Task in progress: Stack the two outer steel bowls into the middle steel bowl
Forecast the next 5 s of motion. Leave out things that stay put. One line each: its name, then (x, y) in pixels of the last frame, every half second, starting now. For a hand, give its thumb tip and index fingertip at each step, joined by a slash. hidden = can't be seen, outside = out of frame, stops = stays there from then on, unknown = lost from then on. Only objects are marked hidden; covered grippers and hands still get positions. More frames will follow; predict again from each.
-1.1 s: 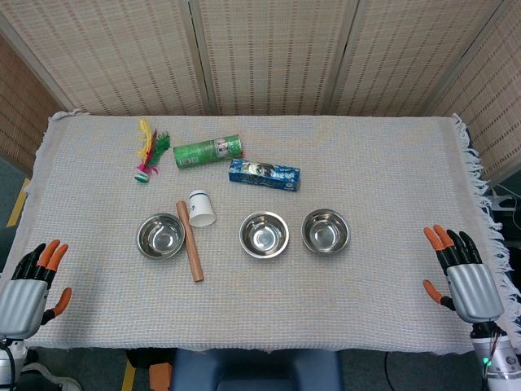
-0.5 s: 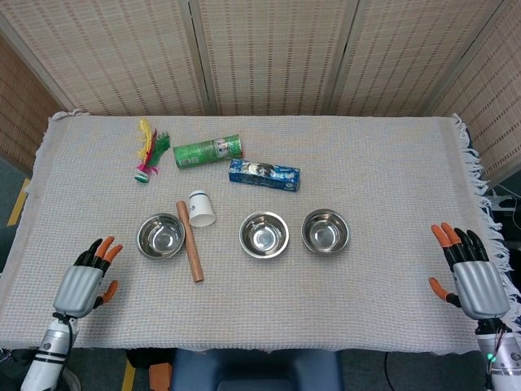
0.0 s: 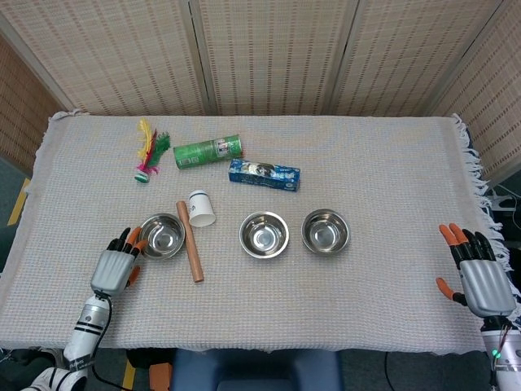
steel bowl: (160, 236) (164, 235) (175, 221) (229, 218) (259, 231) (263, 235) stops
steel bowl: (326, 231) (326, 231) (326, 231) (326, 231) (326, 231) (326, 231) (326, 231) (326, 231) (321, 235) (280, 231) (262, 234)
left robot hand: (138, 267)/(146, 242) (155, 251)/(155, 226) (164, 239)/(164, 213) (216, 235)/(218, 209) (245, 246)/(251, 220) (242, 257)/(258, 226) (182, 258)/(192, 225) (138, 256)/(144, 218) (133, 253)/(137, 215) (118, 248)/(119, 209) (106, 247)/(105, 207)
right robot hand: (438, 279)/(440, 226) (440, 280)/(442, 226) (440, 280)/(443, 226) (444, 279)/(449, 224) (448, 279)/(454, 224) (443, 281)/(447, 226) (393, 266)/(384, 216) (338, 266)/(324, 221) (327, 257)/(317, 218) (291, 254)/(274, 215) (284, 253)/(264, 227)

